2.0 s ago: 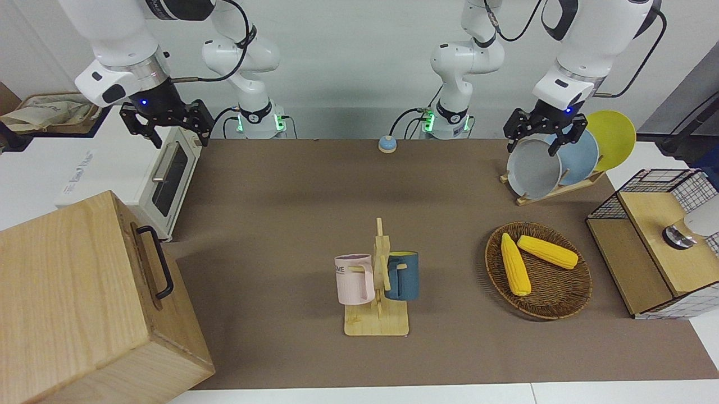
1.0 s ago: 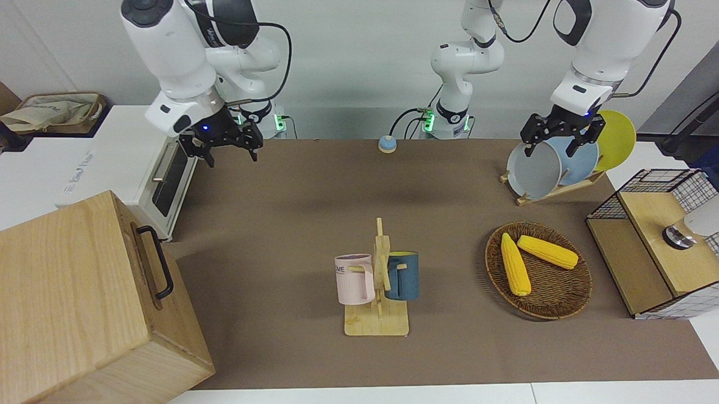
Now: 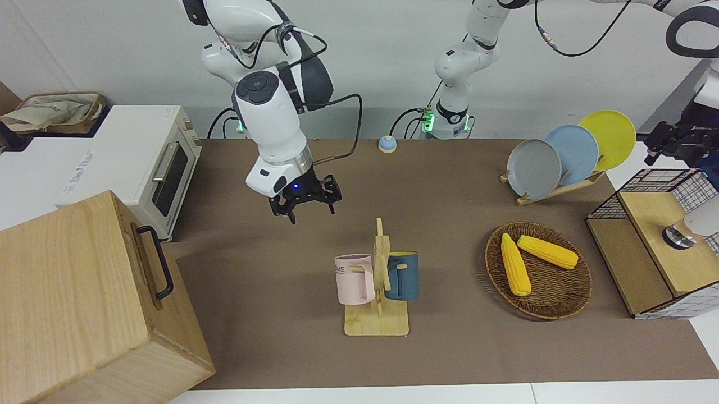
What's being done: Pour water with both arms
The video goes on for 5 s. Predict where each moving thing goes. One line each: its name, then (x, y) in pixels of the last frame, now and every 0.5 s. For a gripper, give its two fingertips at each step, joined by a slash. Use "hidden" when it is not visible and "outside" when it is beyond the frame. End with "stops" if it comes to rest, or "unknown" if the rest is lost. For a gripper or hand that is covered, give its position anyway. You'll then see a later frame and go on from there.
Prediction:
pink mug: (355, 278) (355, 278) (355, 278) (355, 278) (354, 280) (350, 280) (330, 272) (297, 261) (286, 228) (333, 199) (386, 194)
white bottle with silver cap: (700, 222) (700, 222) (700, 222) (700, 222) (701, 223) (703, 223) (708, 212) (707, 188) (684, 167) (643, 158) (598, 159)
left gripper: (293, 223)/(334, 214) (307, 253)/(346, 242) (310, 266)/(348, 253) (322, 272)/(341, 260) (326, 271)/(338, 262) (327, 269)/(333, 261) (307, 261)/(312, 253) (275, 249)/(281, 242) (266, 219)/(275, 212) (316, 190)/(327, 185) (373, 185)/(383, 181)
right gripper: (648, 164)/(682, 169) (684, 175)/(707, 181) (686, 196)/(696, 204) (683, 213)/(690, 224) (685, 217)/(691, 228) (688, 220)/(694, 231) (696, 209)/(703, 220) (697, 185)/(705, 196) (660, 169)/(667, 181) (612, 163)/(618, 174) (569, 162)/(575, 174)

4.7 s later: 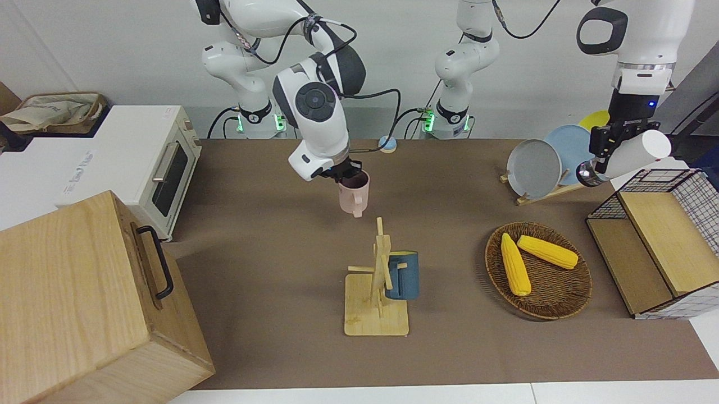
pink mug: (354, 193) (402, 194) (419, 197) (421, 204) stops
white bottle with silver cap: (627, 157) (584, 159) (555, 165) (544, 166) (543, 166) (527, 167) (488, 165) (466, 159) (445, 153) (432, 154) (427, 158)
left gripper: (338, 183)/(349, 178) (390, 186)/(400, 182) (406, 189)/(416, 185) (410, 196)/(419, 191) (400, 190)/(426, 194) (380, 173)/(415, 178) (326, 154)/(364, 158) (254, 148)/(296, 149) (183, 143)/(228, 140) (174, 138)/(220, 135) (175, 138)/(220, 135)
right gripper: (595, 162)/(601, 173) (556, 163)/(562, 174) (530, 167)/(536, 180) (522, 167)/(527, 180) (520, 167)/(526, 180) (505, 167)/(515, 177) (470, 165)/(483, 173) (450, 159)/(466, 166) (430, 154)/(448, 159) (419, 154)/(437, 159) (412, 159)/(434, 162)

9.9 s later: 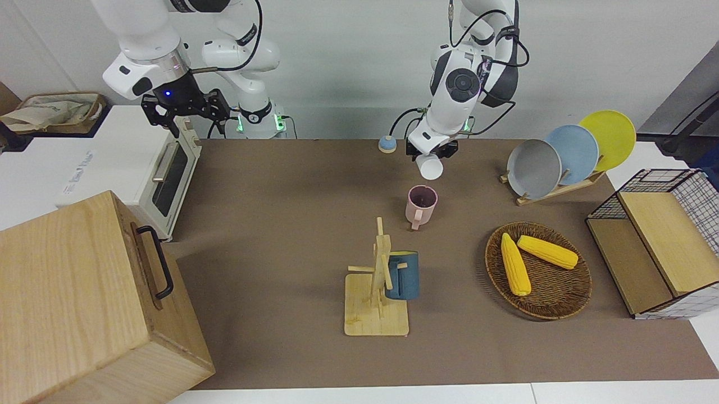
white bottle with silver cap: (429, 164) (429, 160) (428, 161) (453, 164) (509, 168) (589, 171) (669, 174) (708, 184) (713, 203) (711, 214) (708, 218)
right gripper: (413, 162)/(439, 160) (413, 163)/(438, 160) (412, 163)/(435, 164) (435, 166)/(454, 170) (489, 170)/(501, 178) (570, 171)/(581, 180) (652, 173)/(661, 183) (694, 179)/(703, 189) (700, 196)/(708, 207) (698, 208)/(705, 219) (693, 213)/(700, 224)

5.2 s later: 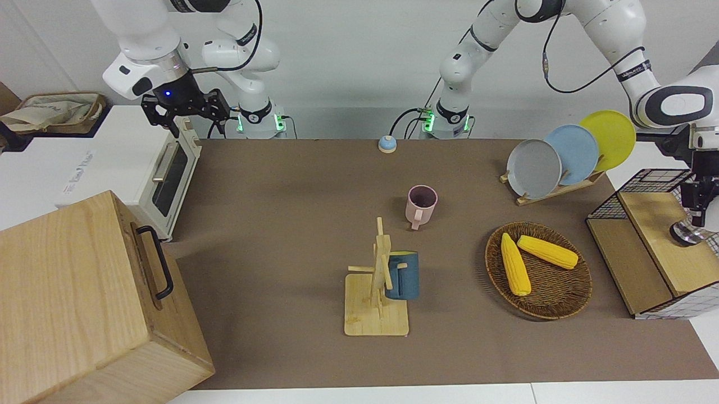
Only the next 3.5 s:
right gripper: (691, 215)/(698, 227) (691, 208)/(702, 221) (686, 191)/(696, 207) (668, 181)/(689, 190) (644, 176)/(681, 175) (605, 163)/(643, 161) (537, 151)/(577, 153) (501, 149)/(542, 153)

